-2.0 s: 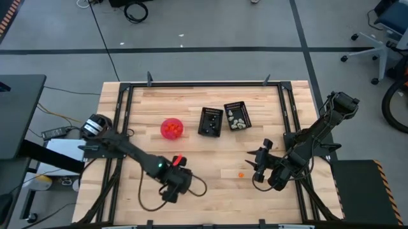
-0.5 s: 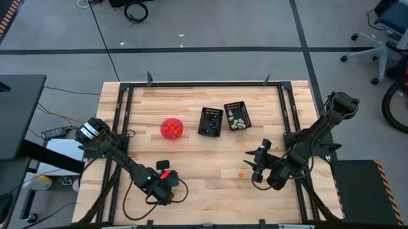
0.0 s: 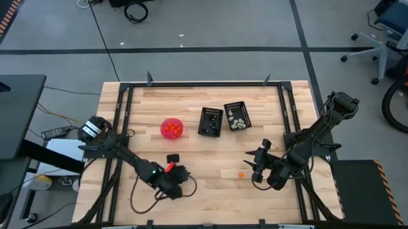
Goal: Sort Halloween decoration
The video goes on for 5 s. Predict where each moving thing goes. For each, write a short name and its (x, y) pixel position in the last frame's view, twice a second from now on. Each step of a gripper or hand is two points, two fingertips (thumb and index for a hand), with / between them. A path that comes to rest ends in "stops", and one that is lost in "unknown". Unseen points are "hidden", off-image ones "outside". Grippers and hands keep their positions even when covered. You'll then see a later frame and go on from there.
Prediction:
robot's left gripper: (186, 173)/(186, 174) (201, 155)/(201, 156) (209, 142)/(209, 143) (211, 129)/(211, 130) (210, 122)/(210, 123) (211, 122)/(213, 127) (220, 138)/(220, 144) (214, 162)/(214, 168) (224, 165)/(224, 171) (228, 163)/(227, 169) (226, 170)/(224, 176)
robot's right gripper: (243, 160)/(246, 153) (242, 161)/(244, 154) (243, 161)/(245, 154) (241, 165)/(242, 158) (240, 167)/(241, 160) (240, 167)/(241, 160) (238, 172)/(239, 165) (240, 178)/(240, 169) (246, 177)/(247, 168) (230, 175)/(231, 166) (244, 176)/(245, 168)

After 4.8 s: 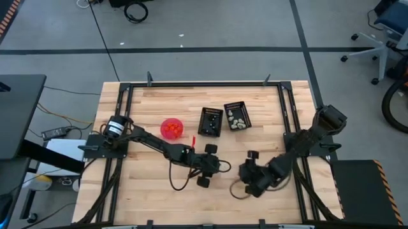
hand on the right: outside outside outside outside outside outside outside outside outside (24, 48)/(21, 54) (54, 49)/(54, 58)
robot's left gripper: (220, 165)/(219, 170) (239, 173)/(237, 180) (245, 171)/(244, 177) (239, 174)/(238, 177) (225, 167)/(223, 170) (210, 165)/(209, 169) (188, 156)/(187, 159) (174, 145)/(172, 148) (174, 131)/(172, 134) (175, 122)/(172, 128) (184, 118)/(181, 123)
robot's right gripper: (239, 174)/(239, 165) (252, 179)/(253, 170) stops

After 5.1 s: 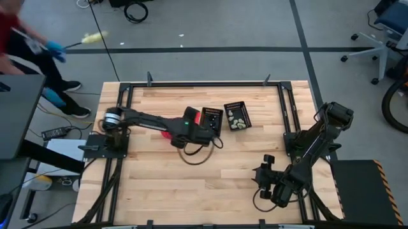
hand on the left: (62, 100)/(65, 106) (78, 156)/(76, 162) (78, 184)/(76, 191) (75, 149)/(73, 154) (69, 114)/(66, 120) (42, 49)/(47, 56) outside outside outside outside outside
hand on the right: (64, 50)/(65, 60) (105, 60)/(109, 67) (113, 66)/(115, 76) (103, 68)/(105, 78) (91, 66)/(92, 79) (54, 28)/(52, 40) (42, 1)/(45, 8) outside outside outside outside
robot's left gripper: (187, 120)/(184, 125) (192, 133)/(190, 138) (187, 125)/(187, 131) (176, 116)/(176, 122) (173, 105)/(175, 111) (176, 101)/(178, 106) (186, 108)/(187, 113) (183, 124)/(183, 129) (175, 127)/(174, 133) (167, 127)/(167, 132) (162, 123)/(163, 129)
robot's right gripper: (252, 179)/(253, 170) (251, 161)/(252, 154) (244, 137)/(245, 130) (241, 127)/(242, 121) (246, 112)/(248, 105) (246, 108)/(248, 102) (246, 104)/(248, 98) (247, 101)/(249, 96) (248, 99)/(251, 94) (252, 101)/(253, 96) (251, 100)/(253, 96)

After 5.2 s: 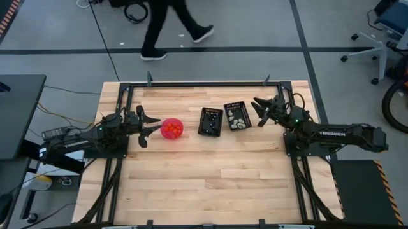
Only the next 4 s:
robot's right gripper: (251, 102)/(254, 98) (253, 107)/(257, 102) (248, 122)/(250, 118) (255, 118)/(257, 113) stops

